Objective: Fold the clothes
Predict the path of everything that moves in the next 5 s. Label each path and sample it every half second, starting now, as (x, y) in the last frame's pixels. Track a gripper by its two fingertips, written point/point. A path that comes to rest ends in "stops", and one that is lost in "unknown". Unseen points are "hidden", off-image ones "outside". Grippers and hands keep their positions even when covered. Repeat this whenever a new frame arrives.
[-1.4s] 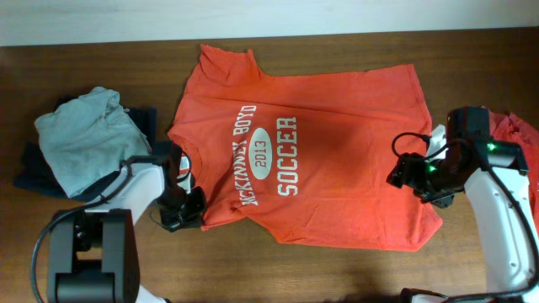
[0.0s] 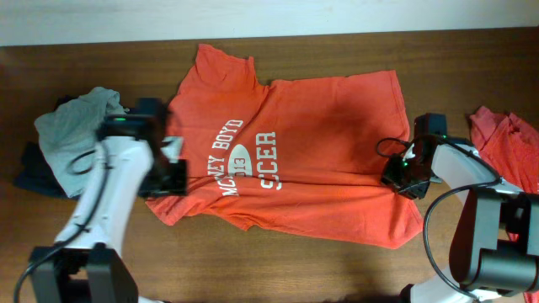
red soccer T-shirt: (288, 154) (288, 154) (288, 154) (288, 154) (287, 155) (286, 156) (281, 154) (277, 162) (277, 163) (277, 163) (278, 156)
robot's left gripper: (161, 196)/(182, 195) (240, 212)/(256, 227) (243, 230)/(247, 234) (245, 216)/(249, 220) (239, 225)/(253, 237) (237, 224)/(237, 224) (222, 234)/(222, 234) (223, 239)/(244, 250) (218, 206)/(243, 215) (211, 140)/(212, 140) (215, 132)/(215, 132)
robot's right gripper: (382, 183)/(395, 191) (393, 132)/(416, 144) (393, 132)/(417, 144) (389, 151)/(415, 165) (385, 159)/(412, 173) (383, 180)/(398, 188) (382, 194)/(385, 196) (380, 192)/(386, 196) (374, 186)/(390, 197) (383, 170)/(383, 171) (368, 149)/(369, 149)

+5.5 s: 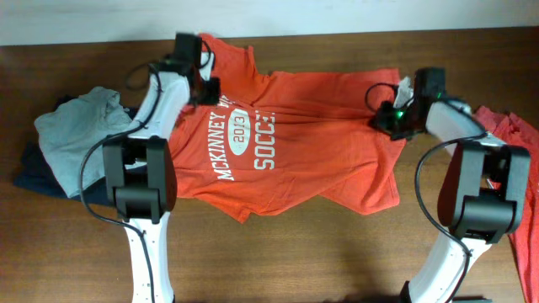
red soccer T-shirt: (279, 136) (277, 136) (277, 136) (276, 139) (275, 141) (275, 141) (276, 141) (277, 142) (276, 142) (283, 146) (291, 151)
robot's left gripper: (202, 94)/(215, 95) (157, 66)/(172, 66) (179, 174)/(194, 175) (230, 226)/(248, 231) (232, 220)/(232, 220) (206, 206)/(206, 206) (198, 193)/(198, 193) (195, 188)/(195, 188) (187, 192)/(187, 192) (177, 192)/(194, 200) (212, 225)/(227, 229)
robot's right gripper: (370, 122)/(376, 125) (407, 111)/(424, 114) (404, 171)/(431, 182) (387, 177)/(412, 189) (387, 175)/(412, 187) (386, 177)/(414, 189) (370, 215)/(396, 229) (351, 239)/(363, 246) (391, 226)/(392, 227) (444, 222)/(444, 222) (448, 217)/(448, 217)

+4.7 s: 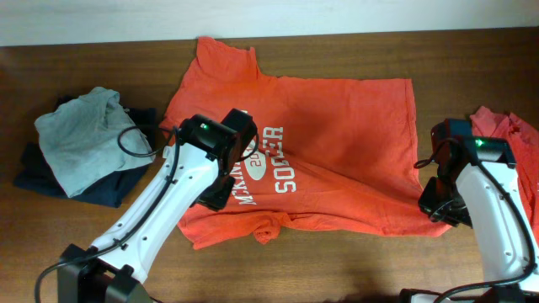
red soccer T-shirt: (291, 151) (291, 151) (291, 151) (291, 153) (290, 151) (288, 146) (287, 146) (287, 151) (288, 157) (288, 162) (288, 162)
robot's left gripper: (188, 194)/(208, 203) (219, 244)/(237, 248) (220, 227)/(238, 231) (221, 247)/(221, 247) (215, 191)/(215, 191) (208, 208)/(227, 212) (233, 220)/(249, 227) (220, 247)/(220, 247) (231, 252)/(234, 253) (214, 217)/(243, 225) (211, 148)/(211, 148)
robot's right gripper: (448, 221)/(449, 222) (447, 214)/(448, 215) (445, 213)/(445, 213) (444, 211)/(444, 211) (444, 210)/(444, 210) (443, 209)/(443, 209) (442, 208)/(442, 209) (440, 205)/(441, 205) (441, 208)/(441, 208) (438, 208)/(445, 211) (405, 159)/(405, 159)

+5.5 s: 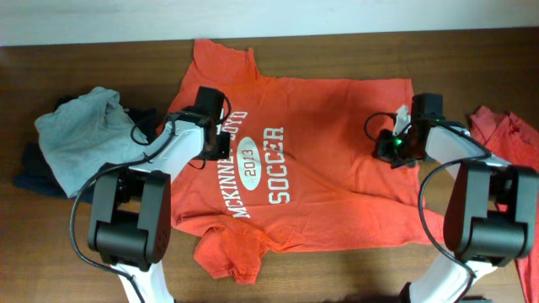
red soccer T-shirt: (288, 162) (290, 160) (293, 159) (291, 156) (289, 156) (289, 155) stops
robot's left gripper: (211, 152)/(213, 152) (202, 150)/(210, 150) (197, 128)/(198, 127) (181, 90)/(186, 90) (157, 75)/(169, 74) (157, 59)/(172, 59) (144, 42)/(168, 44) (76, 105)/(111, 104) (167, 204)/(189, 203) (192, 261)/(211, 255) (196, 260)/(210, 252)
robot's right gripper: (374, 152)/(374, 152) (382, 128)/(382, 128) (407, 114)/(412, 116) (394, 118)/(399, 121) (408, 102)/(411, 103) (398, 104)/(398, 105) (403, 84)/(404, 85) (452, 49)/(468, 60) (469, 78)/(498, 92) (438, 153)/(482, 175) (406, 149)/(441, 168)

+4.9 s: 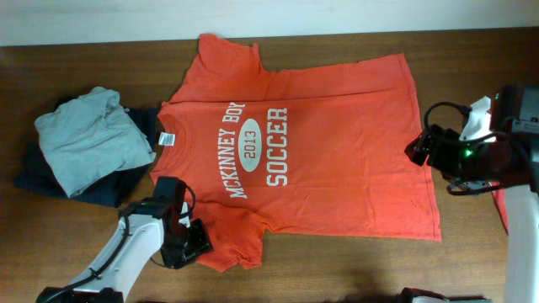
robot's left gripper: (195, 259)/(212, 250) (197, 248)/(197, 248) (179, 223)/(179, 223) (175, 223)/(175, 223) (174, 224)/(174, 224) (174, 224)/(174, 224) (173, 221)/(173, 221) (173, 221)/(173, 221) (173, 221)/(173, 221) (173, 210)/(173, 210) (175, 174)/(175, 174)
robot's right gripper: (407, 150)/(441, 170) (409, 151)/(446, 171) (388, 197)/(422, 219) (381, 217)/(413, 244) (406, 230)/(420, 250) (414, 242)/(414, 242) (409, 221)/(432, 247) (412, 216)/(430, 242) (416, 239)/(417, 239) (426, 218)/(426, 219) (421, 192)/(421, 193)

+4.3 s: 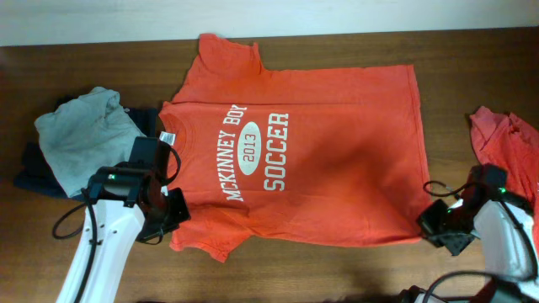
red soccer T-shirt: (291, 154) (290, 147) (289, 139) (288, 133) stops
robot's left gripper: (172, 224)/(172, 224) (174, 182)/(174, 182) (177, 164)/(177, 164) (173, 146)/(173, 146) (171, 151)/(171, 151) (160, 159)/(179, 152) (202, 187)/(219, 187) (210, 202)/(220, 203) (217, 176)/(217, 176) (226, 135)/(226, 135) (204, 149)/(234, 162)
robot's right gripper: (422, 235)/(422, 235) (423, 200)/(424, 201) (415, 180)/(415, 180) (411, 170)/(412, 170) (415, 160)/(416, 161) (409, 148)/(421, 169) (400, 159)/(412, 181) stops

